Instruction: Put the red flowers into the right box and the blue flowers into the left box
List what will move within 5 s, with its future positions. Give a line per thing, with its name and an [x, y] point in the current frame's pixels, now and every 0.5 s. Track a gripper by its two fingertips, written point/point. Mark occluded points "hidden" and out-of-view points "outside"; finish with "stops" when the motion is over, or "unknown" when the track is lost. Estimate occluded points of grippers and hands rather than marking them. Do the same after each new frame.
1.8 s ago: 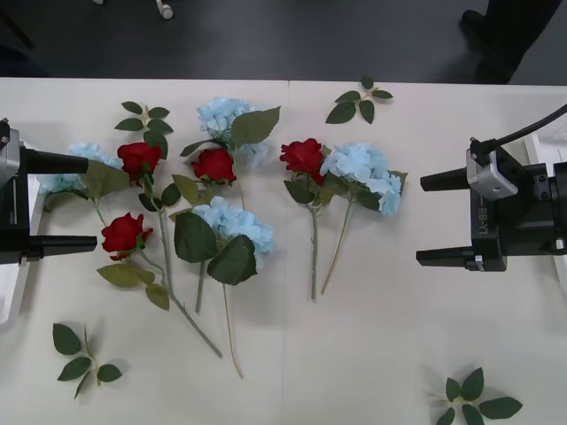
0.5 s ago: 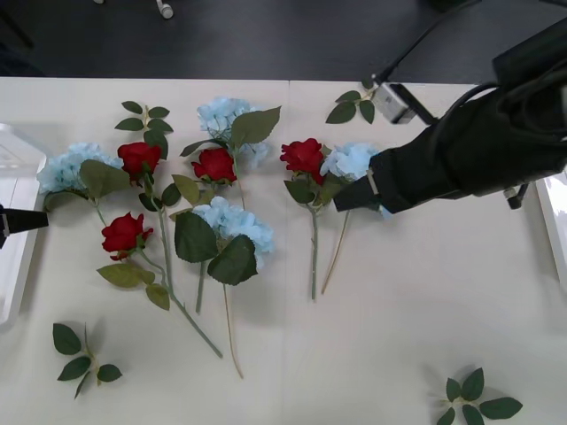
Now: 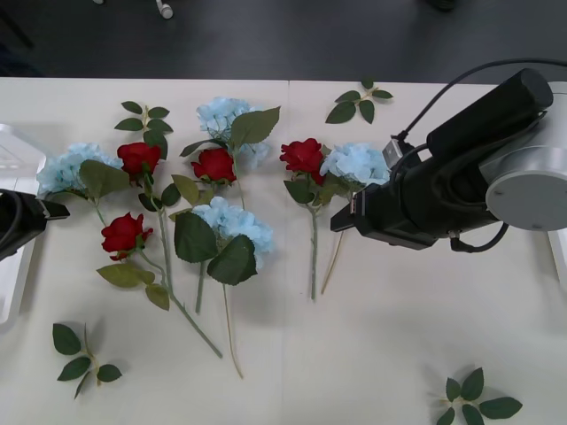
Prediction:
blue hydrangea: [89, 189] [89, 189] [89, 189] [89, 189] [89, 189] [76, 180] [42, 208] [4, 259] hidden hidden hidden
blue hydrangea: [356, 193] [356, 193] [357, 193] [357, 192] [358, 192] [358, 192] [358, 192] [358, 193] [364, 177] [377, 136] [390, 96]
robot's left gripper: [62, 214]/[16, 246] [79, 208]/[39, 245] [103, 212]/[63, 243] [118, 220]/[77, 247] [120, 230]/[95, 247] [109, 234]/[109, 234] [64, 225]/[63, 225] outside outside outside outside
robot's right gripper: [335, 225]/[386, 238] [316, 226]/[365, 246] [306, 227]/[351, 244] [315, 227]/[358, 244] [321, 227]/[364, 243] [324, 229]/[368, 244] [338, 220]/[382, 237] [341, 228]/[385, 245] [349, 236]/[366, 243] [358, 237]/[358, 237] [386, 155]/[386, 155]

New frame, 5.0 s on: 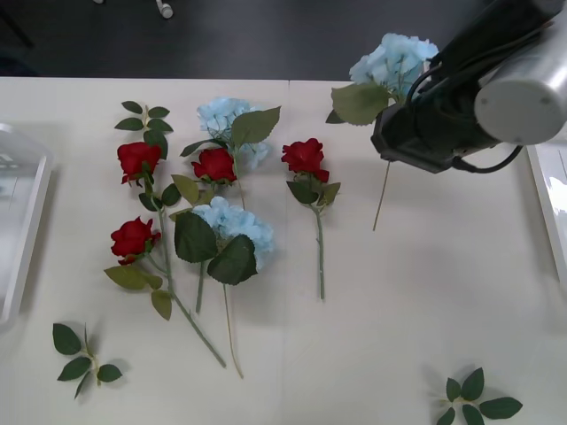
blue hydrangea: [390, 96] [414, 50] [422, 23] [355, 62] [271, 73] [187, 84] [120, 93] [120, 93] [121, 91] [104, 83] [36, 92]
robot's left gripper: outside [5, 196]/outside [55, 198]/[33, 204] [107, 246]/[96, 200] [123, 264]/[122, 206] [158, 245]/[164, 197] [182, 245]/[187, 199] [192, 224]/[192, 219] [192, 222]/[192, 221] [187, 214]/[187, 213] [84, 215]/[84, 215]
robot's right gripper: [386, 155]/[386, 155] [421, 102]/[421, 102] [449, 81]/[449, 81] [333, 138]/[333, 138] [219, 149]/[219, 148] [149, 174]/[149, 174] [154, 173]/[154, 173] [154, 173]/[154, 173] [145, 184]/[162, 162] [134, 199]/[172, 150] [150, 173]/[195, 129]

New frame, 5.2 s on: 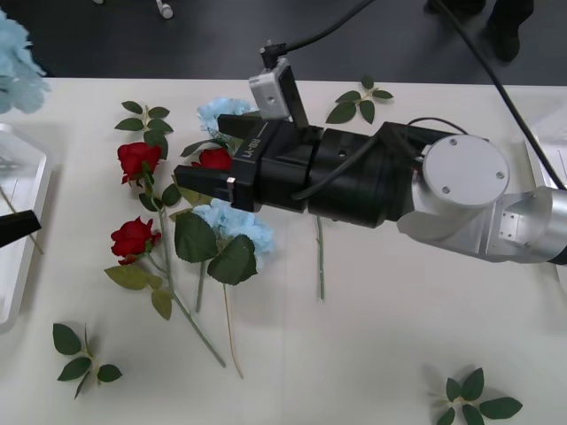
red rose: [311, 193] [311, 193] [311, 193] [311, 193] [311, 193] [311, 193] [311, 193] [313, 192] [315, 191] [334, 183] [416, 148]
red rose with bent stem: [154, 277] [154, 277] [154, 277] [154, 277] [154, 277] [154, 277] [154, 277] [154, 277] [154, 277] [155, 275] [159, 265]
robot's left gripper: [31, 219]/[31, 219] outside outside outside outside outside outside [104, 258]/[54, 281] [152, 262]/[100, 279] [155, 268]/[106, 283] [161, 272]/[119, 284]
robot's right gripper: [180, 166]/[218, 121] [313, 157]/[315, 121] [359, 180]/[371, 155] [299, 240]/[334, 211] [283, 244]/[329, 233] [289, 223]/[336, 221] [296, 225]/[341, 223] [293, 224]/[337, 223] [305, 228]/[327, 226] [329, 218]/[330, 218] [392, 176]/[392, 176]

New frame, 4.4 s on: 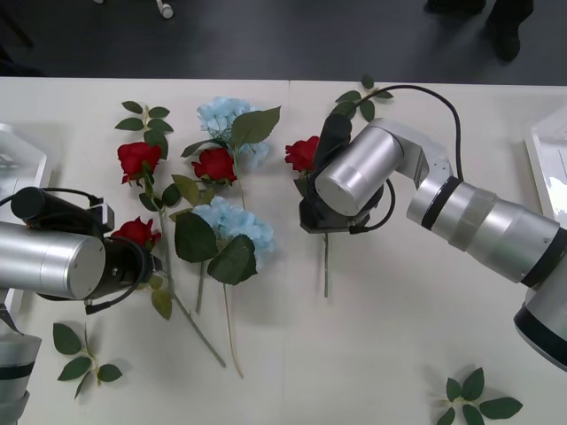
red rose: [317, 190] [400, 155] [483, 120] [565, 84] hidden hidden hidden hidden hidden hidden hidden
red rose with bent stem: [154, 277] [158, 267] [162, 257] [167, 247] [130, 251] [135, 264] [138, 267] [138, 267] [139, 266] [143, 261] [141, 237]
red rose with dark leaves: [152, 195] [159, 194] [165, 193] [172, 192] stops
robot's left gripper: [157, 266]/[107, 280] [159, 274]/[115, 287] [156, 273]/[147, 276] [143, 243]/[143, 243] [97, 234]/[96, 234] [111, 224]/[72, 238] [136, 236]/[85, 251] [154, 251]/[105, 260] [151, 252]/[111, 260] [132, 258]/[131, 259] [149, 220]/[148, 220]
robot's right gripper: [324, 224]/[324, 224] [380, 186]/[381, 186] [503, 146]/[504, 146] outside outside outside outside outside outside outside [500, 129]/[543, 121]

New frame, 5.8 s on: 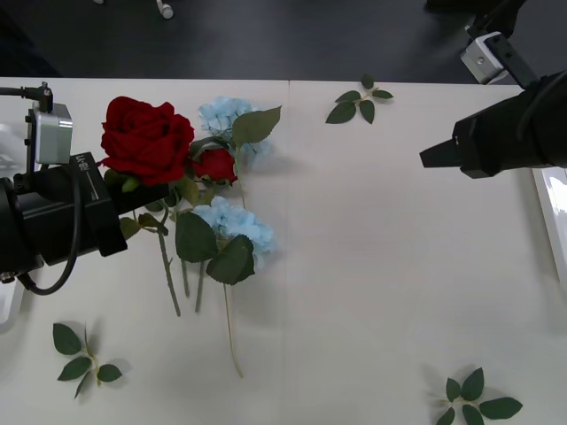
red rose with bent stem: [148, 177] [173, 145] [185, 129] [206, 130] [206, 130] [206, 130] [206, 130] [211, 125] [234, 104] [267, 96] [387, 76]
robot's left gripper: [165, 183]/[165, 182] [198, 154]/[198, 153] [220, 144]/[220, 143] [233, 148]/[232, 147] [233, 148]/[232, 147] [233, 148]/[232, 147] [233, 148]/[232, 147] [233, 148]/[232, 147] [238, 177]/[228, 121] [241, 190]/[225, 112] [239, 178]/[207, 127]
robot's right gripper: [427, 156]/[464, 137] [420, 185]/[450, 164] [401, 226]/[427, 189] [319, 275]/[337, 229] [263, 267]/[286, 219] [232, 263]/[256, 215] [207, 265]/[232, 219] [223, 229]/[223, 229] [224, 225]/[224, 224] [246, 217]/[247, 217] [331, 131]/[331, 131]

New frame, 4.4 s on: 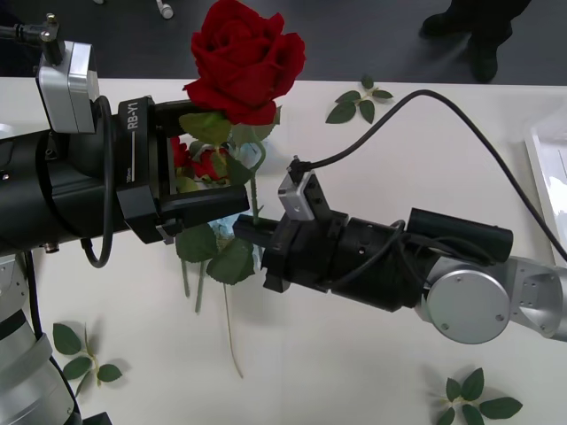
red rose with bent stem: [243, 100] [363, 80] [483, 61] [562, 58] hidden hidden hidden hidden hidden hidden [563, 173]
red rose with dark leaves: [172, 192] [172, 192] [172, 192] [172, 192] [172, 192] [172, 192] [172, 192] [172, 192] [168, 179] [158, 159] [149, 139]
robot's left gripper: [241, 191]/[226, 111] [248, 171]/[217, 119] [167, 156]/[129, 131] [149, 159]/[104, 162] [155, 177]/[110, 189] [168, 180]/[122, 193] [177, 194]/[131, 204] [190, 208]/[150, 213] [178, 202]/[169, 203] [168, 181]/[168, 181] [160, 149]/[160, 149]
robot's right gripper: [234, 223]/[234, 222] [307, 149]/[308, 149] [459, 108]/[459, 108] [565, 160]/[565, 160] outside outside outside outside outside outside [502, 186]/[531, 179]

